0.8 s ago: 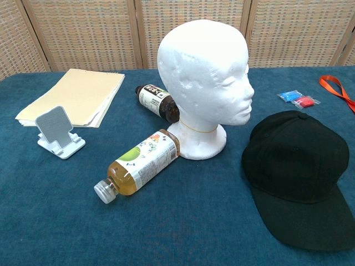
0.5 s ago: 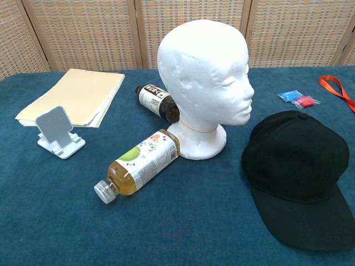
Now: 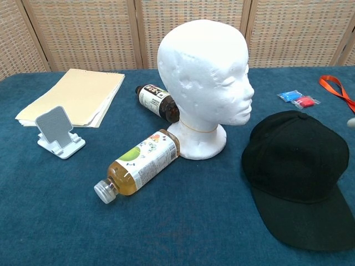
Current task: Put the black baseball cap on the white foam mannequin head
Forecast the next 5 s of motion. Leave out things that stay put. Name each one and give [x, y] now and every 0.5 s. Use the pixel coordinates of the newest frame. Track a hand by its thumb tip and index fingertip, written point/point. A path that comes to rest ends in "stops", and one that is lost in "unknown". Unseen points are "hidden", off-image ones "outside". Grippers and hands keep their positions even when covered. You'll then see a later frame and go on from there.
black baseball cap: [300, 177] [300, 177] [300, 177] [294, 173] [287, 135] [277, 114] [263, 100] [265, 91] [284, 75] [288, 31] [270, 1]
robot hand: [354, 180]/[348, 123] [354, 258]/[302, 198] [342, 263]/[262, 208] [323, 249]/[250, 194] [319, 193]/[267, 148] [310, 156]/[268, 113] [291, 131]/[257, 103] [283, 111]/[265, 98] [303, 72]/[286, 54] outside outside

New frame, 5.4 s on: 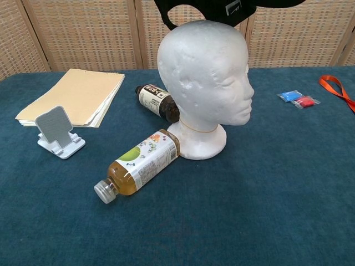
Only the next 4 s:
black baseball cap: [225, 2] [216, 6] [214, 18] [214, 35] [213, 46] [217, 48] [222, 50] [224, 49] [225, 49]
white foam mannequin head: [204, 86] [204, 86] [204, 86] [204, 86] [206, 86] [209, 87] [211, 88] stops
robot hand: outside outside [243, 24]/[213, 13] [250, 53]/[225, 43] [256, 71]/[235, 63] [274, 69]/[240, 56] [293, 69]/[235, 42] [320, 54]/[260, 10] outside

